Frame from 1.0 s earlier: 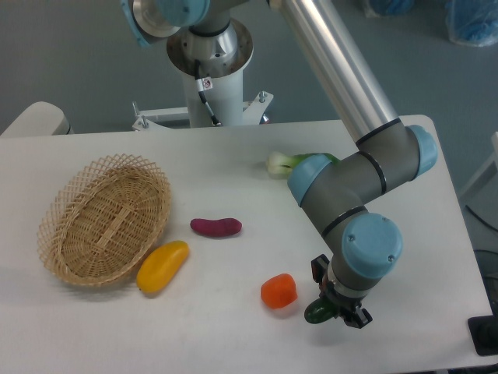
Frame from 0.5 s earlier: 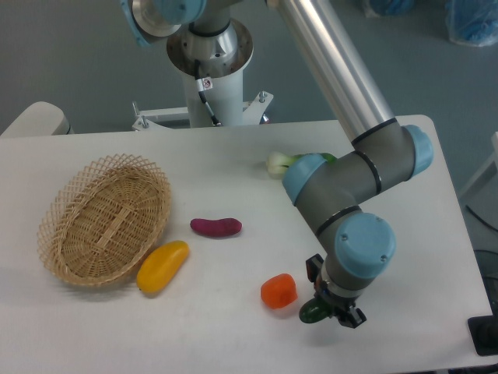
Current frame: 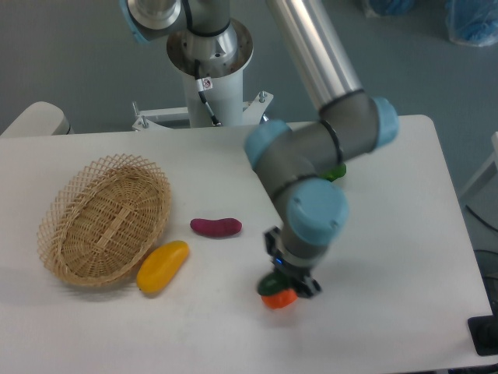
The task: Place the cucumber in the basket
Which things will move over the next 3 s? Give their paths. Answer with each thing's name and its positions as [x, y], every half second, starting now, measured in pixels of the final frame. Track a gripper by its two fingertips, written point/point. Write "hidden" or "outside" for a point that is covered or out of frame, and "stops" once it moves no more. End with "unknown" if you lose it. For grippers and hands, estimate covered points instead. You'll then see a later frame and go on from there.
dark green cucumber: [293, 272] [199, 228] [123, 211] [104, 225] [106, 234] stops
gripper: [289, 283]/[284, 276] [190, 238]/[187, 231] [102, 215]/[99, 208] [94, 237]/[87, 224] [100, 249]/[81, 214] [119, 270]/[99, 234] [201, 295]/[181, 257]

